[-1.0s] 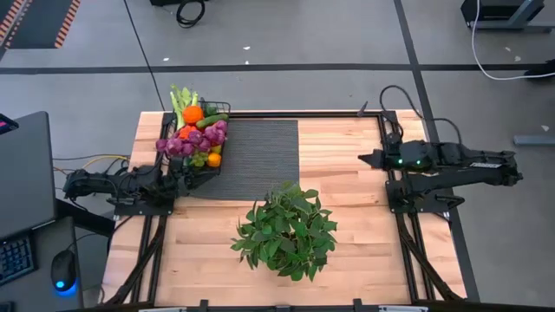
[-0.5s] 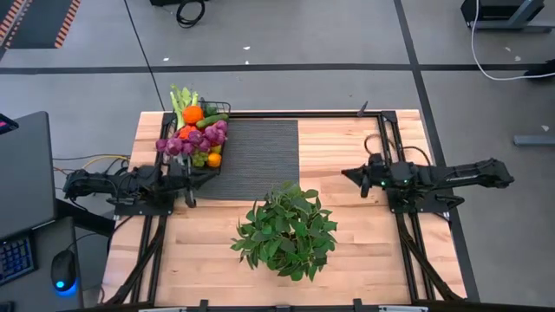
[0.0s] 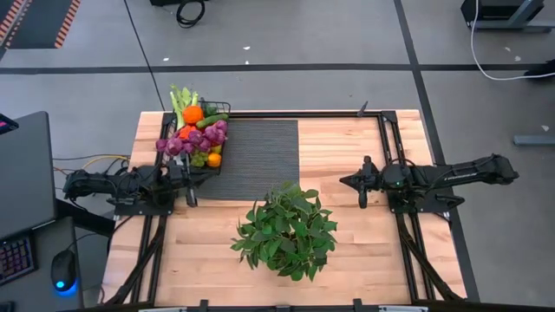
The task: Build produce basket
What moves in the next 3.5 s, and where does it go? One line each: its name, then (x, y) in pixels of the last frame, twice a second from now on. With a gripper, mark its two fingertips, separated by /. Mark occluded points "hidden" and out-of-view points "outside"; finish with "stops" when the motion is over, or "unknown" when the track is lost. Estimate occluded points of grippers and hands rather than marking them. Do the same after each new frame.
robot's right gripper: (340, 180)/(340, 180) (338, 175)/(338, 174) (338, 175)/(338, 174) (344, 167)/(344, 166) (345, 173)/(345, 172) stops

